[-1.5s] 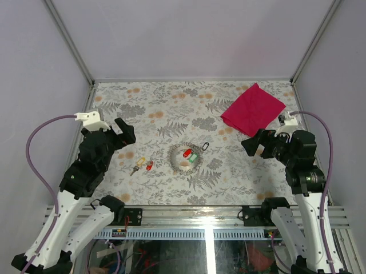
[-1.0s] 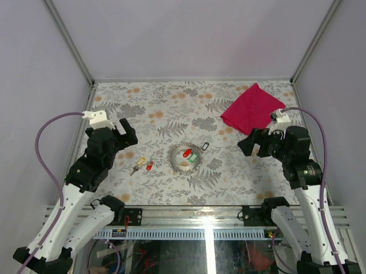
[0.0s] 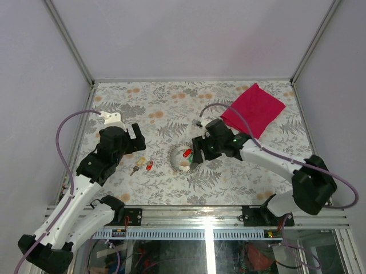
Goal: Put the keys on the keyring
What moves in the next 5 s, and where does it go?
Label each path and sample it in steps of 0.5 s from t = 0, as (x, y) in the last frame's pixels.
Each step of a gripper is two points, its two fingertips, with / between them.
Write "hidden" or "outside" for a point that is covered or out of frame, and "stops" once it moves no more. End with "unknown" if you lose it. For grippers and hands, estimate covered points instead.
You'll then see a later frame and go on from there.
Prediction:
large metal keyring with clips and tags: (186, 158) (186, 159) (186, 159) (186, 159) (190, 166) (195, 164) (197, 162) (199, 162) (197, 161) (192, 160) (185, 159)
robot's left gripper: (122, 141)/(143, 137) (119, 140)/(140, 136) (119, 140)/(141, 136) (121, 141)/(142, 137) (145, 134)/(163, 139) (175, 143)/(187, 160) (190, 144)/(198, 165) (198, 155)/(201, 165) (198, 158)/(199, 160) (191, 159)/(192, 160) (180, 159)/(180, 160)
robot's right gripper: (194, 161)/(205, 157) (178, 172)/(185, 168) (181, 171)/(182, 170) (184, 167)/(184, 167) (193, 156)/(193, 156) (200, 153)/(200, 153) (199, 152)/(199, 152) (198, 151)/(198, 151) (199, 151)/(199, 151) (214, 145)/(223, 139) (208, 153)/(215, 146)

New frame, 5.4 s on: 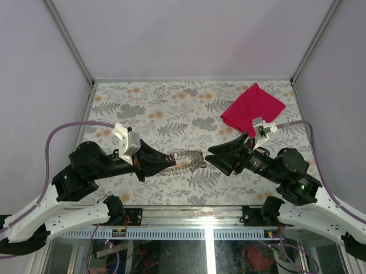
large metal keyring with clips and tags: (182, 162) (184, 163) (183, 163) (183, 163) (184, 164) (184, 163) (185, 165) (185, 165) (186, 166) (187, 166) (197, 169)
robot's right gripper: (205, 156)/(208, 149) (203, 157)/(204, 153) (201, 157)/(201, 155) (202, 155)/(202, 155) (206, 155)/(206, 153) (205, 158)/(207, 151) (201, 157)/(202, 155) (203, 156)/(203, 156) (204, 157)/(204, 156) (204, 156)/(204, 156) (212, 155)/(212, 155)

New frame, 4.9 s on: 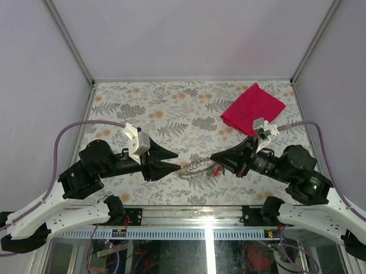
large metal keyring with clips and tags: (197, 168) (201, 172) (200, 179) (202, 182) (198, 183) (195, 181) (195, 180) (196, 180) (199, 178) (194, 182) (190, 183)
robot's left gripper: (180, 157)/(182, 166) (186, 153)/(189, 164) (195, 157)/(196, 163) (198, 163)/(198, 166) (199, 164)/(199, 167) (200, 165)/(200, 168) (202, 167)/(202, 169) (201, 166)/(201, 167) (197, 163)/(197, 164) (193, 169)/(193, 169) (192, 170)/(192, 170)
robot's right gripper: (210, 155)/(210, 155) (214, 158)/(214, 158) (209, 166)/(209, 166) (204, 167)/(204, 167) (202, 167)/(202, 167) (201, 167)/(201, 167) (200, 167)/(200, 167) (203, 169)/(203, 164) (206, 163)/(208, 156) (204, 169)/(205, 164) (199, 169)/(199, 165)

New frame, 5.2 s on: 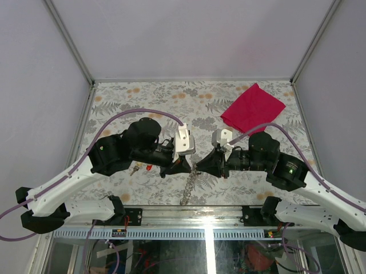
large metal keyring with clips and tags: (190, 183) (192, 183) (191, 184) (191, 185) (190, 185) (190, 184) (189, 184) (190, 182) (192, 179) stops
robot's left gripper: (191, 170)/(191, 171) (191, 171)/(191, 172) (191, 171)/(191, 171) (191, 171)/(191, 172) (191, 172)/(191, 173) (190, 172)/(190, 173) (190, 172)/(191, 172) (190, 171)/(190, 172) (183, 160)/(184, 164) (187, 155)/(188, 159) (189, 154)/(190, 159)
robot's right gripper: (196, 168)/(197, 165) (195, 173)/(196, 168) (201, 159)/(201, 158) (194, 168)/(195, 164) (194, 173)/(195, 168) (194, 174)/(194, 169) (192, 173)/(192, 169) (190, 172)/(190, 172) (193, 167)/(193, 167) (195, 158)/(195, 158) (193, 160)/(193, 160)

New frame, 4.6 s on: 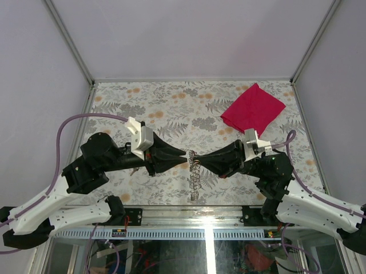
large metal keyring with clips and tags: (194, 175) (193, 177) (192, 179) (191, 180) (189, 181) (188, 182) (188, 183) (189, 182) (188, 178) stops
robot's left gripper: (187, 154)/(188, 159) (190, 154)/(191, 160) (193, 156)/(194, 161) (194, 160)/(195, 161) (193, 165)/(194, 166) (190, 167)/(190, 168) (189, 169)/(189, 169) (188, 167)/(188, 168) (178, 158)/(178, 163) (184, 156)/(184, 162) (186, 155)/(187, 161)
robot's right gripper: (195, 158)/(195, 158) (193, 160)/(193, 160) (193, 161)/(193, 161) (193, 161)/(193, 161) (194, 166)/(194, 162) (193, 168)/(193, 165) (189, 169)/(189, 165) (188, 167)/(188, 167) (187, 164)/(187, 164) (192, 159)/(192, 159) (191, 160)/(191, 160)

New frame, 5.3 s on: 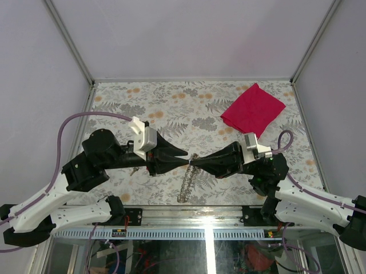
large metal keyring with clips and tags: (189, 178) (192, 178) (190, 176) (187, 180) (189, 181) (190, 183) (189, 182) (188, 181) (192, 179) (199, 181) (197, 182)
robot's left gripper: (189, 155)/(190, 161) (193, 158)/(193, 160) (194, 160)/(194, 160) (192, 165)/(192, 166) (190, 167)/(190, 167) (190, 168)/(190, 168) (188, 163)/(188, 166) (182, 151)/(184, 163) (182, 149)/(185, 163) (181, 149)/(184, 165) (179, 148)/(184, 167)
robot's right gripper: (192, 161)/(192, 161) (192, 161)/(192, 161) (193, 165)/(193, 158) (193, 165)/(194, 157) (190, 169)/(190, 163) (188, 170)/(188, 167) (188, 168)/(188, 168) (190, 166)/(190, 166) (193, 161)/(193, 161) (197, 169)/(197, 169) (195, 172)/(195, 172)

